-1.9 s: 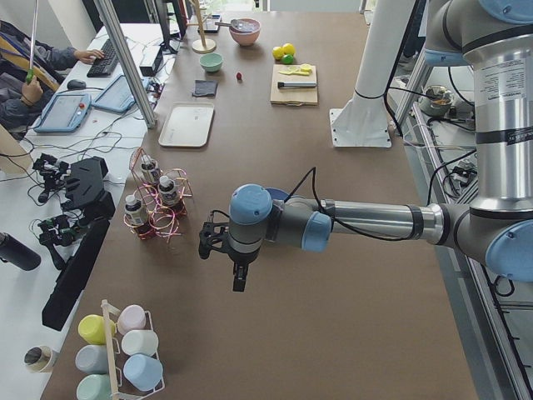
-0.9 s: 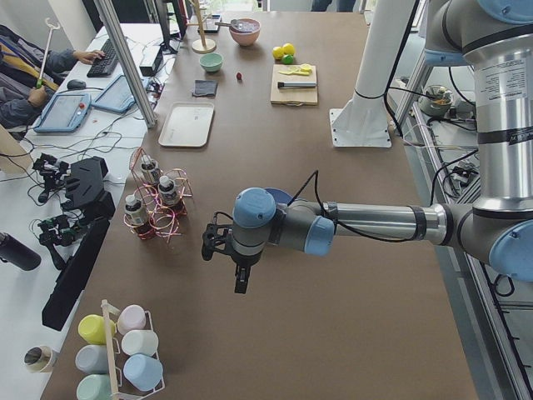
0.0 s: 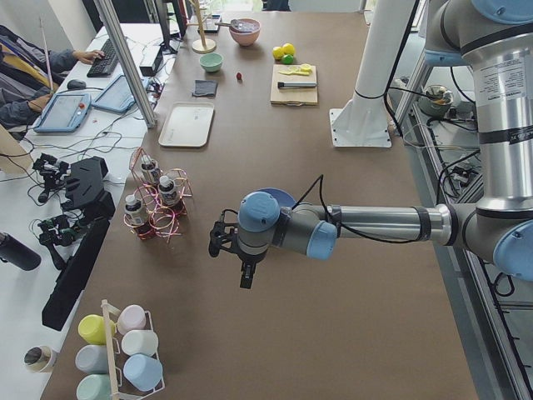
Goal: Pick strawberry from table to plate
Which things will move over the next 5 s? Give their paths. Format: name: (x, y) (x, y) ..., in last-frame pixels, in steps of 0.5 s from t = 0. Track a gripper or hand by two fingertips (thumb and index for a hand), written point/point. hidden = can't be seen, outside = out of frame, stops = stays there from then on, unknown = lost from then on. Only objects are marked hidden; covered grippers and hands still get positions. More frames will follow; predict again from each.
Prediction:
blue plate: (270, 208) (270, 208) (270, 208) (270, 208) (270, 208) (270, 206) (271, 203) (271, 200) (272, 175) (273, 150) (274, 124)
human hand on the left: (52, 93)/(50, 98) (50, 98)/(47, 103) (50, 98)/(47, 103) (49, 98)/(47, 103) (49, 98)/(47, 103) (45, 104)/(42, 109) (38, 113)/(34, 118) (32, 122)/(27, 127) stops
robot's left gripper: (245, 282)/(251, 254) (246, 278)/(251, 250) (243, 258)/(249, 233) (244, 249)/(250, 227) (244, 244)/(249, 224) (253, 242)/(258, 225) (259, 238)/(260, 235) (262, 227)/(263, 225) (260, 194)/(260, 193) (262, 157)/(262, 156) (275, 143)/(274, 142)
robot's right gripper: (266, 12)/(264, 5) (266, 12)/(265, 6) (267, 12)/(266, 6) (268, 13)/(266, 7) (268, 12)/(266, 7) (267, 12)/(266, 6) (268, 12)/(266, 6) (265, 12)/(264, 6) (258, 24)/(257, 19) (250, 46)/(250, 40) (243, 67)/(243, 60)

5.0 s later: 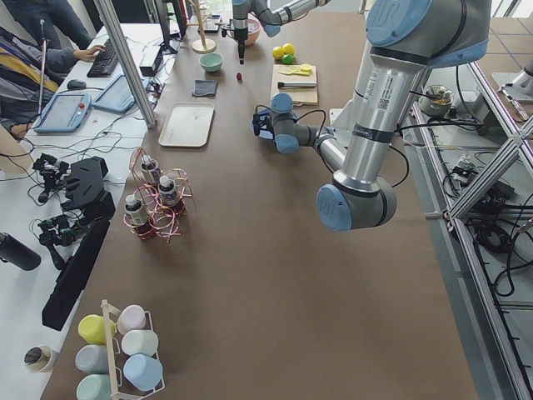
red strawberry: (239, 77) (239, 77) (239, 77) (239, 77) (241, 77) (244, 77) (264, 100) (272, 111) (275, 117) (278, 123) (279, 124)
robot's left gripper: (275, 143)/(274, 142) (278, 140)/(278, 139) (278, 140)/(278, 139) (278, 140)/(278, 139) (277, 144)/(276, 132) (263, 157)/(262, 140) (243, 188)/(246, 169) (237, 202)/(242, 182) stops
robot's right gripper: (243, 67)/(243, 60) (238, 78)/(238, 70) (237, 82)/(238, 74) (239, 83)/(239, 78) (238, 81)/(238, 78) (243, 82)/(243, 79) (265, 105)/(265, 102) (274, 126)/(275, 122) (278, 129)/(279, 125) (273, 122)/(275, 114) (253, 78)/(255, 71)

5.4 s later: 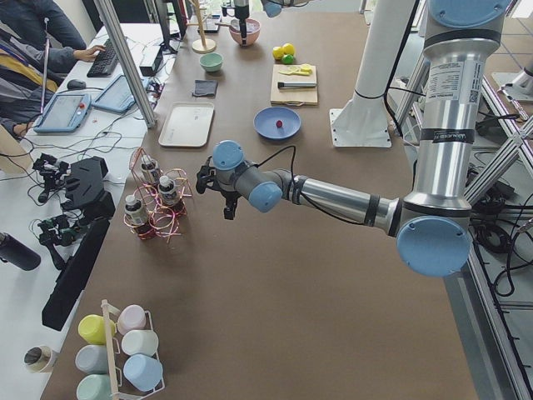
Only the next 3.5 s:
robot's left gripper: (232, 217)/(237, 194) (223, 244)/(232, 219) (228, 274)/(238, 246) (228, 285)/(239, 256) stops
robot's right gripper: (245, 48)/(244, 41) (245, 21)/(242, 14) (251, 7)/(250, 1) stops

